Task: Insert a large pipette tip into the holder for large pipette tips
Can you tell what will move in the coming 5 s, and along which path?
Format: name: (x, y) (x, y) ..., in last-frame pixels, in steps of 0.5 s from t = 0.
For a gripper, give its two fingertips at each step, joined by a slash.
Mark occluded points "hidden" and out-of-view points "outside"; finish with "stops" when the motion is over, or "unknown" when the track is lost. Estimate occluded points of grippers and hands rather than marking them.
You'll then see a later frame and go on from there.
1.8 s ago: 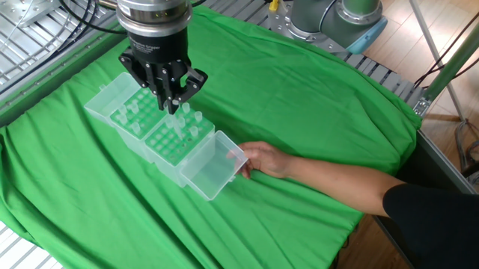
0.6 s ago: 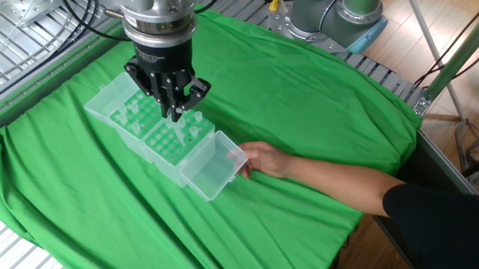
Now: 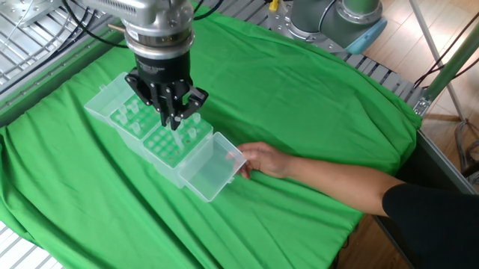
clear pipette tip: (176, 138) (184, 150) stops
gripper: (178, 125)/(168, 121) (187, 132)/(170, 127) (171, 130)/(155, 126) (150, 126)/(133, 123) (145, 128)/(127, 125) (147, 127)/(131, 125) (147, 127)/(133, 125) (147, 127)/(132, 125) (148, 128)/(134, 125) (148, 129)/(134, 127) (144, 131)/(130, 128)

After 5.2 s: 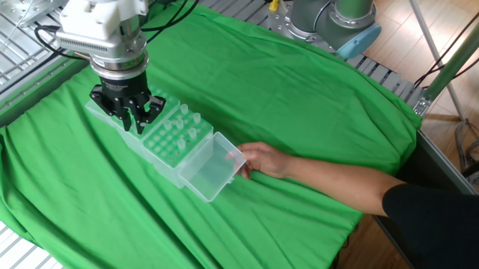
clear pipette tip: (141, 134) (139, 136) (139, 134) (140, 127) (143, 119) (143, 115) (144, 112) (149, 113) (153, 118) (156, 125) (156, 127)
gripper: (143, 131)/(131, 129) (141, 132)/(132, 130) (139, 129)/(131, 127) (140, 120)/(133, 119) (143, 109)/(136, 107) (141, 100)/(134, 98) (142, 96)/(135, 94) (147, 96)/(139, 94) (151, 101)/(144, 99) (154, 110)/(147, 108) (156, 112)/(149, 109)

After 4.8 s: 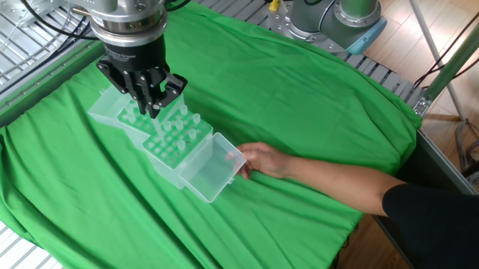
clear pipette tip: (156, 127) (156, 126) (158, 128) (161, 135) (165, 147) stops
gripper: (155, 112)/(148, 110) (156, 111)/(149, 108) (156, 111)/(149, 109) (164, 119)/(146, 113) (159, 123)/(142, 119) (144, 117)/(129, 114) (140, 114)/(125, 111) stops

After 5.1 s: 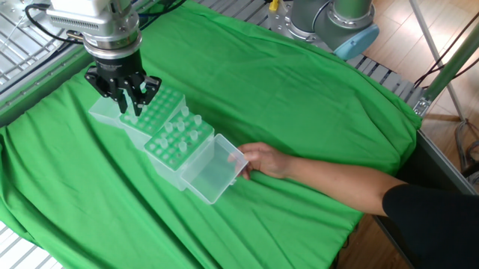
clear pipette tip: (138, 126) (138, 126) (138, 126) (138, 126) (137, 126) (136, 126) (134, 125) (134, 119) (135, 111) (131, 102) (128, 100)
gripper: (141, 113)/(126, 111) (141, 116)/(126, 114) (141, 119)/(126, 116) (141, 121)/(127, 119) (141, 122)/(129, 119) (137, 122)/(129, 120) (134, 120)/(127, 118) (133, 112)/(127, 110) (133, 99)/(126, 97) (129, 88)/(123, 86) (124, 83)/(117, 81)

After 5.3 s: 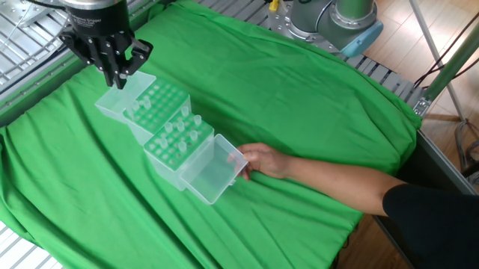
clear pipette tip: (125, 101) (132, 112) (140, 125) (151, 139) (158, 143) (161, 143) (162, 143) (162, 149) (161, 156) (169, 165) (171, 167)
gripper: (122, 83)/(115, 81) (126, 93)/(119, 91) (139, 106)/(131, 103) (149, 121)/(140, 118) (156, 127)/(148, 124) (159, 125)/(152, 122) (162, 125)/(155, 122) (161, 130)/(154, 127) (159, 140)/(152, 138) (171, 149)/(154, 143) (171, 148)/(155, 143)

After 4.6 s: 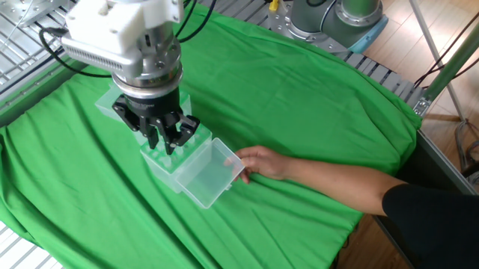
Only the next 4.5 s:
gripper: (173, 149)/(156, 144) (167, 145)/(150, 140) (149, 118)/(133, 115) (148, 97)/(133, 94) (153, 92)/(139, 89) (154, 98)/(138, 93) (154, 102)/(139, 97) (154, 105)/(140, 99) (154, 108)/(140, 102) (154, 110)/(141, 104)

